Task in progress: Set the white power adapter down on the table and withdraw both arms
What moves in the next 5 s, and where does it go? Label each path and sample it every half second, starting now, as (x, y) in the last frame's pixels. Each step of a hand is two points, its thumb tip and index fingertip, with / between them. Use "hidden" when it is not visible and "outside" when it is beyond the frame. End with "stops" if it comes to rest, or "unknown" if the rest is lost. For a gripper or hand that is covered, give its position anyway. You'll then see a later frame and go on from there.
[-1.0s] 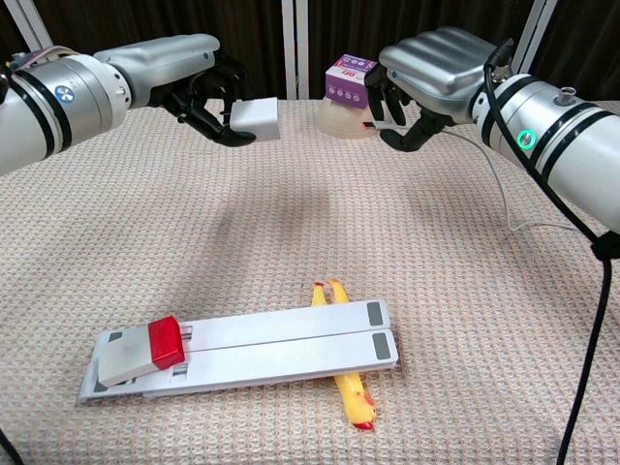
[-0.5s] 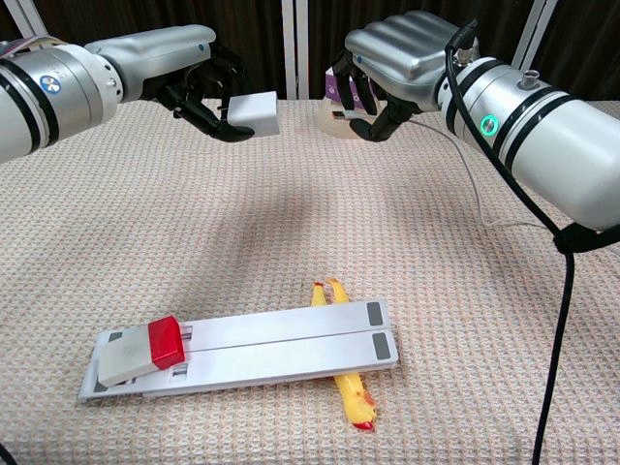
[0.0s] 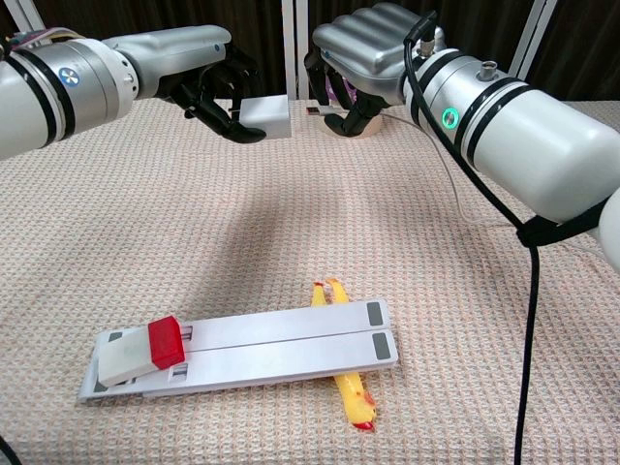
white power adapter: (264, 117) (274, 116) (274, 118) (280, 119) (279, 121) (277, 122) (278, 123) (279, 127) (278, 129) (277, 138) (263, 164)
white USB cable: (457, 201) (452, 205) (452, 206) (447, 210) (444, 211) (444, 212) (443, 215) (443, 218) (440, 224) (437, 232) (434, 239)
left robot hand: (263, 135)/(252, 100) (273, 133)/(262, 99) (273, 135)/(263, 100) (278, 135)/(268, 101) (279, 138)/(268, 103) (277, 139)/(268, 103) (277, 140)/(270, 103) (279, 144)/(273, 107) (277, 147)/(272, 109) (276, 156)/(271, 120) (257, 174)/(266, 138)
right robot hand: (327, 118)/(324, 104) (321, 124)/(318, 108) (320, 125)/(317, 109) (318, 127)/(314, 111) (312, 127)/(310, 112) (312, 131)/(307, 112) (324, 128)/(324, 115) (326, 128)/(327, 118) (325, 139)/(326, 122) (349, 157)/(319, 57) (418, 141)/(390, 16)

